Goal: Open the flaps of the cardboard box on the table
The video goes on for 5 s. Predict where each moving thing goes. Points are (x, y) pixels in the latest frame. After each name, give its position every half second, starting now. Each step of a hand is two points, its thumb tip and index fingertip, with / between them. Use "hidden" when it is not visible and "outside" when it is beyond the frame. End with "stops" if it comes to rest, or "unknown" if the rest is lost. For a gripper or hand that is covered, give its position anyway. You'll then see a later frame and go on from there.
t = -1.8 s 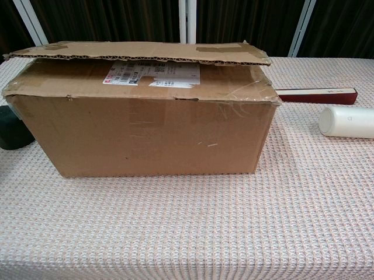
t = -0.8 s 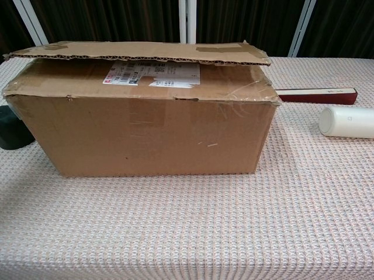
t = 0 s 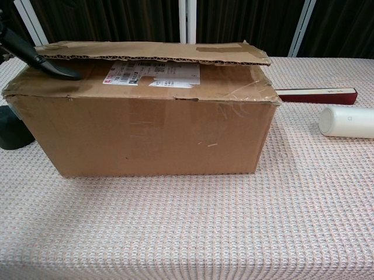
brown cardboard box: (144, 109) (143, 104) (143, 102) (143, 102) (143, 107) (143, 107) (143, 107) (143, 107) (143, 107) (143, 106) (143, 96)
left robot hand: (80, 77)/(79, 3) (82, 51)/(85, 0) outside outside outside outside outside outside outside outside outside
right robot hand: outside outside outside outside outside outside (261, 1)/(240, 0) (223, 4)/(199, 11) (196, 18)/(175, 34) (195, 20)/(179, 40) outside

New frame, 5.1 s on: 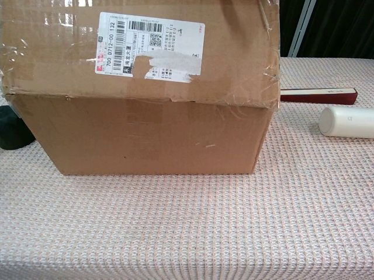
brown cardboard box: (143, 93) (146, 89) (146, 111) (141, 117) (141, 117) (141, 117) (155, 116) (158, 113) (162, 113) (158, 116) (157, 117)
right robot hand: outside outside outside outside (202, 36)/(167, 59) (176, 66)/(143, 93) (182, 29)/(167, 70) outside outside outside outside

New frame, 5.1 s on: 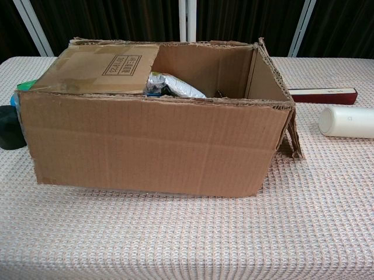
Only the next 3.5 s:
brown cardboard box: (157, 117) (157, 117) (157, 117) (149, 116) (143, 115) (140, 113) stops
left robot hand: outside (166, 66)/(202, 37) (154, 87)/(179, 67) (136, 88)/(153, 74) (111, 45)/(127, 43) outside outside outside

